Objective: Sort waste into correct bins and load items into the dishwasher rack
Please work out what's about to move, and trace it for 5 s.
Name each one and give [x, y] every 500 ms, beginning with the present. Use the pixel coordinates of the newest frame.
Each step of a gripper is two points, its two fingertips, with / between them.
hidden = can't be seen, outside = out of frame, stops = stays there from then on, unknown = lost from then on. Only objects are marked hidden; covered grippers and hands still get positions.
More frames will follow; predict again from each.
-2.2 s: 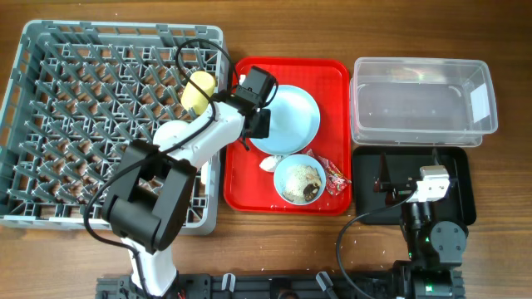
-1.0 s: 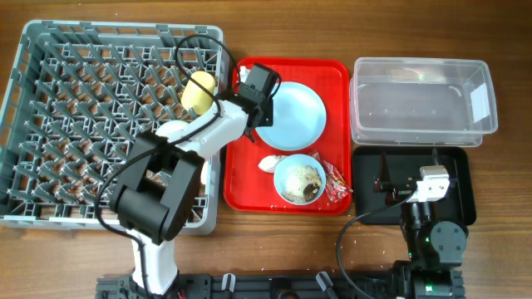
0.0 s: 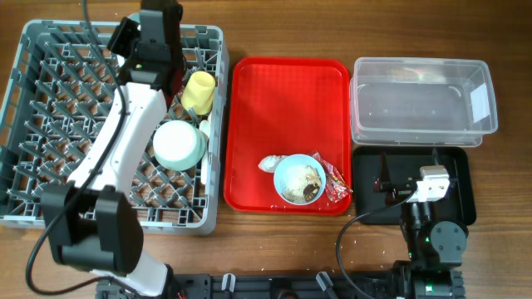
light blue plate: [148, 51] [146, 64] [146, 71] stops
light blue bowl: [299, 179] [299, 179] [299, 179] [299, 179] [299, 179] [299, 179] [299, 179] [302, 178] [303, 177] [303, 177] [324, 141]
robot's left gripper: [120, 31]/[120, 31] [144, 41]/[145, 42] [167, 48]/[206, 56] [220, 82]/[261, 86] stops
robot's right gripper: [384, 153]/[432, 150] [384, 153]/[432, 150] [384, 153]/[432, 150] [384, 153]/[432, 150] [361, 137]/[395, 137] [277, 183]/[278, 182] [261, 187]/[278, 182] [272, 182]/[282, 178] [274, 188]/[284, 184] [276, 188]/[282, 186] [303, 150]/[303, 150]

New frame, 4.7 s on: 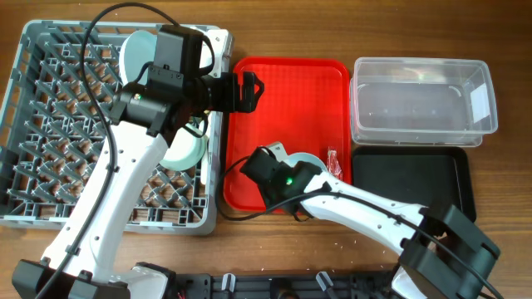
light blue bowl: [303, 177] [357, 152] [409, 164] [414, 151] [412, 144] [412, 142] [409, 147] [390, 146] [327, 139] [304, 130] [304, 130]
robot's right gripper: [279, 186]/[280, 186] [359, 146]/[360, 146] [400, 157]/[400, 157] [419, 142]/[419, 142] [422, 136]/[422, 136] [426, 132]/[426, 132] [422, 136]/[422, 136] [403, 138]/[403, 138] [293, 139]/[293, 139] [279, 133]/[295, 130] [234, 157]/[251, 157]

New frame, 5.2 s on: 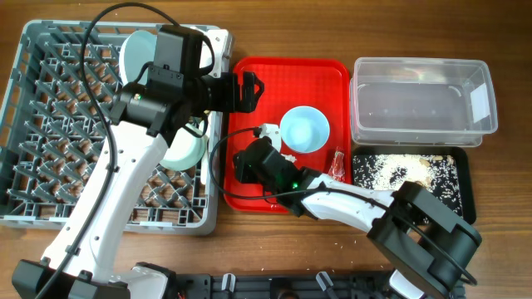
crumpled white napkin: [276, 163] hidden hidden hidden hidden hidden hidden [416, 118] stops
robot's right gripper: [235, 157]/[252, 158] [267, 170]/[287, 173] [269, 160]/[290, 169] [276, 165]/[282, 168] [321, 132]/[322, 133] [412, 85]/[413, 86] [376, 69]/[413, 86] [343, 138]/[357, 144] [312, 182]/[318, 183] [324, 165]/[335, 167] [328, 167]/[334, 168]

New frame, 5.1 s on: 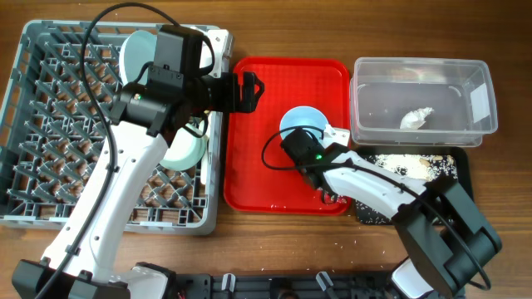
light blue bowl: [304, 130] [304, 130] [304, 130] [304, 130] [304, 130] [304, 130] [299, 136] [279, 162] [275, 167] [274, 167] [270, 166]
red candy wrapper: [333, 178] hidden [384, 112] stops
robot's left gripper: [221, 83]/[261, 87] [221, 83]/[261, 87] [221, 83]/[261, 87] [221, 83]/[261, 87] [301, 133]/[303, 134] [321, 138]/[329, 140] [312, 130]/[312, 130] [263, 178]/[263, 178] [290, 158]/[299, 161] [292, 173]/[297, 175] [292, 177]/[293, 177]
robot's right gripper: [332, 168]/[333, 168] [397, 87]/[400, 89] [396, 66]/[437, 84] stops

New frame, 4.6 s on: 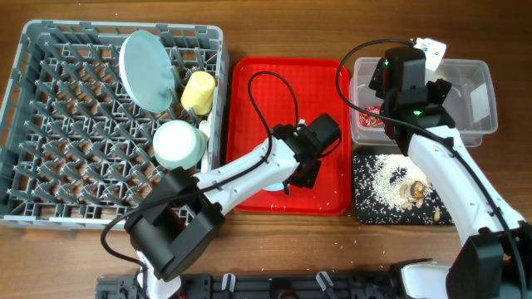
light blue bowl: [274, 167] [269, 166] [235, 148] [194, 165] [184, 178] [173, 194] [172, 195] stops
robot's left gripper: [293, 174]/[297, 176] [291, 175]/[291, 175] [227, 149]/[227, 149] [197, 152]/[198, 151] [175, 163]/[176, 162] [146, 147]/[150, 134] [161, 188]/[161, 188] [169, 191]/[169, 191] [177, 117]/[184, 113] [198, 135]/[208, 132] [206, 144]/[214, 141]

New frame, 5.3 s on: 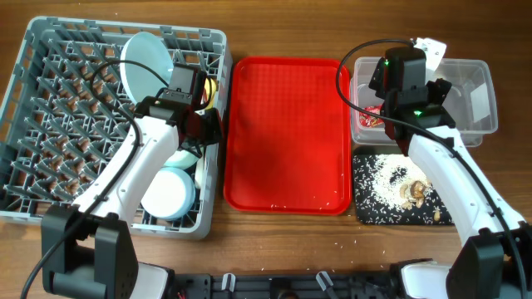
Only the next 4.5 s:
light blue bowl: [168, 194] [171, 190] [177, 191] stops
robot's left gripper: [208, 136]/[216, 134] [211, 127]/[215, 126] [212, 121]/[217, 120] [198, 121]/[231, 115] [188, 95]/[229, 86] stops
robot's right gripper: [392, 67]/[434, 82] [392, 67]/[434, 82] [392, 67]/[434, 82] [392, 67]/[434, 82] [392, 67]/[434, 82] [392, 67]/[434, 82] [423, 52]/[471, 75] [514, 111]/outside [420, 136]/[471, 137] [379, 152]/[422, 151]

